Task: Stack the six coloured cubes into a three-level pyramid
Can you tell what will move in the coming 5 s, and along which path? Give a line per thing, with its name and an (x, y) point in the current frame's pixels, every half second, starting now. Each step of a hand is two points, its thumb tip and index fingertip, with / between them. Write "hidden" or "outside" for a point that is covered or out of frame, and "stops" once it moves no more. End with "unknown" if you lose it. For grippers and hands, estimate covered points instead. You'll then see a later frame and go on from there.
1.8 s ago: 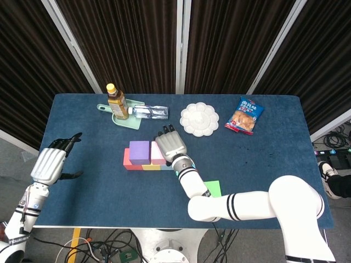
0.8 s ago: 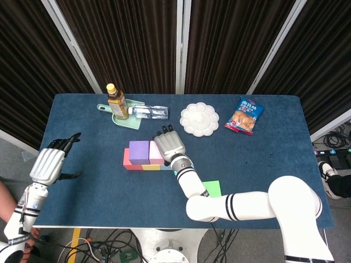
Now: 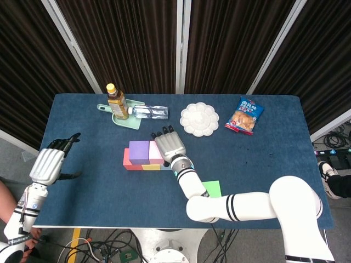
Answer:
green cube: (210, 192) (210, 192) (210, 192) (210, 192) (210, 192) (210, 193) (210, 184) (191, 159) (161, 150) (148, 146) (147, 146)
left robot hand: (82, 173)/(81, 133) (79, 170)/(77, 131) (75, 168)/(70, 129) (75, 170)/(70, 131) (73, 171)/(68, 132) (72, 172)/(66, 132) (73, 173)/(69, 134) (72, 178)/(75, 144) (70, 181)/(72, 146) stops
right robot hand: (165, 166)/(152, 134) (176, 161)/(163, 125) (206, 170)/(192, 132) (225, 199)/(211, 163) (223, 203)/(207, 173) (219, 205)/(201, 181) (218, 195)/(204, 172) (199, 171)/(184, 142) (170, 161)/(154, 135) (157, 156)/(140, 132) (155, 156)/(139, 131)

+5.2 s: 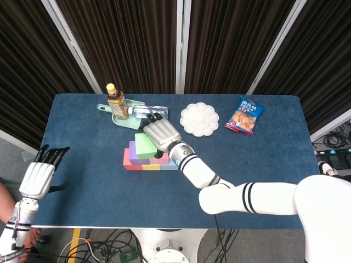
right robot hand: (155, 156)/(139, 131) (154, 156)/(139, 131) (154, 156)/(139, 131) (152, 156)/(138, 131) (152, 156)/(137, 130) (155, 155)/(138, 121) (154, 156)/(138, 121) (151, 155)/(134, 122) (148, 154)/(133, 123) stops

